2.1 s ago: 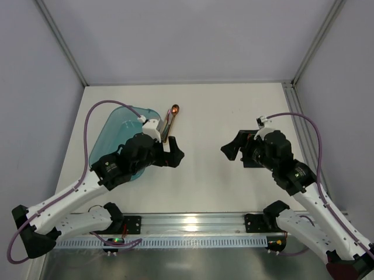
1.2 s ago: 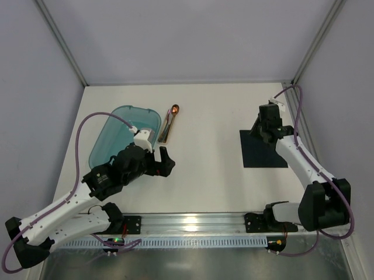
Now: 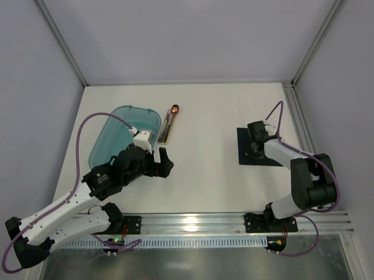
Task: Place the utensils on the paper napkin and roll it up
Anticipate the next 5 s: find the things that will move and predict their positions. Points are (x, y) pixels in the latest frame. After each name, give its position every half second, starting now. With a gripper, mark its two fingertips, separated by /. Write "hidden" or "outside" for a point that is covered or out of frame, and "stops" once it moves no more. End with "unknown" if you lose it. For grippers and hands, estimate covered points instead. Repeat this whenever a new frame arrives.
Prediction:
black paper napkin: (259, 146) (224, 143) (223, 143) (223, 143) (223, 143) (218, 150) (205, 158) (202, 162) stops
robot's left gripper: (153, 160)/(172, 164) (154, 160)/(174, 164) (167, 153)/(185, 156) (179, 141)/(199, 145) (177, 144)/(197, 147) (174, 145)/(194, 148) (169, 149)/(188, 152) (166, 143)/(184, 144) (168, 115)/(178, 116) (172, 116)/(175, 117) (169, 120)/(173, 121)
robot's right gripper: (252, 157)/(252, 157) (209, 145)/(209, 145) (238, 123)/(238, 123) (240, 118)/(240, 118) (238, 127)/(238, 127) (236, 139)/(236, 139) (222, 144)/(222, 144) (225, 151)/(225, 151) (228, 144)/(229, 144) (232, 153)/(232, 153) (232, 157)/(232, 157)

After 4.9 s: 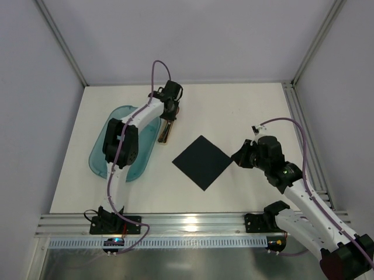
copper spoon: (171, 123) (171, 123) (171, 123) (171, 123) (171, 123) (171, 123) (170, 123) (168, 122) (169, 124) (173, 129) (183, 136)
robot's left gripper: (168, 119)/(171, 120) (170, 122)/(174, 123) (171, 122)/(175, 123) (170, 120)/(174, 121) (169, 119)/(173, 120) (170, 121)/(173, 122) (171, 121)/(171, 121) (169, 122)/(170, 123) (168, 109)/(169, 109) (179, 127)/(179, 127) (204, 147)/(205, 147)

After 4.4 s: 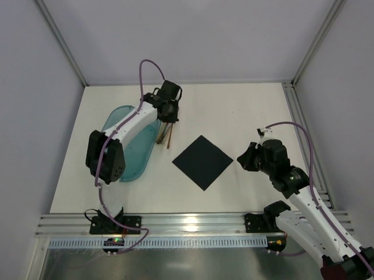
copper spoon: (171, 128) (182, 135) (192, 142) (201, 148) stops
robot's left gripper: (174, 122)/(174, 122) (205, 146)/(205, 146) (203, 143)/(203, 143) (201, 145)/(201, 145) (200, 145)/(204, 145) (200, 126)/(204, 126) (169, 115)/(173, 116) (167, 116)/(171, 117) (167, 122)/(171, 124) (168, 126)/(171, 127) (168, 126)/(170, 126)

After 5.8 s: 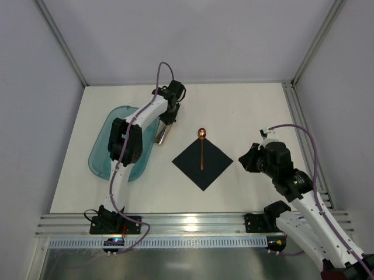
iridescent pink fork: (165, 127) (165, 124) (174, 123) (179, 123) (179, 123) (179, 123) (179, 122) (179, 121) (179, 122) (179, 121) (192, 106)
silver knife: (165, 125) (167, 118) (173, 115) (176, 113) stops
robot's left gripper: (167, 123)/(169, 124) (167, 109)/(167, 109) (169, 109)/(170, 110) (166, 118)/(169, 118) (163, 117)/(167, 117) (162, 125)/(165, 125) (155, 125)/(159, 124) (154, 117)/(159, 116) (150, 107)/(155, 106) (150, 111)/(156, 109) (160, 112)/(172, 110)
robot's right gripper: (240, 159)/(240, 159) (240, 160)/(240, 160) (240, 160)/(241, 161) (230, 140)/(233, 140) (192, 108)/(195, 107) (175, 120)/(178, 118) (174, 125)/(177, 123) (174, 120)/(178, 117) (177, 123)/(180, 121) (179, 123)/(179, 123) (188, 101)/(188, 101)

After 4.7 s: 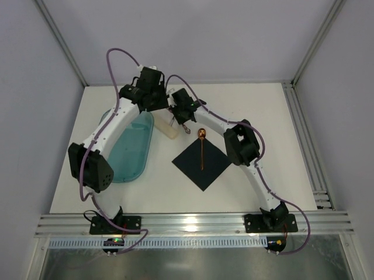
iridescent pink fork: (179, 120) (203, 92) (207, 98) (211, 104) (215, 111) (212, 115) (207, 117) (202, 118) stops
narrow beige utensil tray: (165, 126) (165, 126) (166, 126) (166, 125) (167, 125) (183, 115) (196, 103) (194, 103) (194, 104) (195, 106) (196, 109)
robot's left gripper: (158, 107)/(167, 106) (164, 113)/(177, 110) (164, 126)/(178, 121) (164, 133)/(177, 129) (166, 134)/(174, 131) (178, 128)/(186, 125) (195, 120)/(199, 116) (196, 118)/(196, 113) (196, 118)/(196, 113) (198, 119)/(198, 114) (199, 123)/(200, 117)
robot's right gripper: (180, 120)/(180, 120) (202, 94)/(202, 94) (210, 109)/(210, 109) (214, 114)/(214, 114) (215, 113)/(215, 113) (212, 115)/(212, 115) (207, 119)/(207, 119) (200, 117)/(200, 117) stops

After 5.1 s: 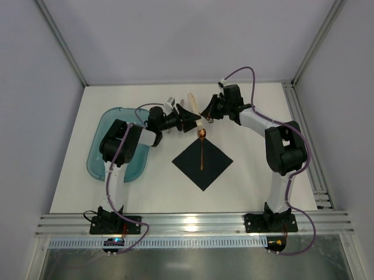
iridescent pink fork: (203, 115) (202, 115) (202, 117) (200, 115) (205, 114) (210, 113) (211, 114) stops
narrow beige utensil tray: (195, 110) (192, 117) (192, 115) (186, 116) stops
robot's left gripper: (200, 124)/(201, 118) (199, 129)/(201, 121) (191, 126)/(197, 118) (182, 131)/(190, 123) (177, 113)/(185, 109) (167, 112)/(174, 112) (169, 122)/(177, 123) (171, 120)/(176, 121) (173, 120)/(174, 120) (170, 123)/(170, 123) (167, 120)/(173, 121)
robot's right gripper: (201, 115)/(201, 115) (201, 115)/(201, 115) (201, 116)/(201, 116) (197, 116)/(197, 116) (198, 116)/(198, 116) (210, 113)/(210, 113) (210, 114)/(210, 114) stops

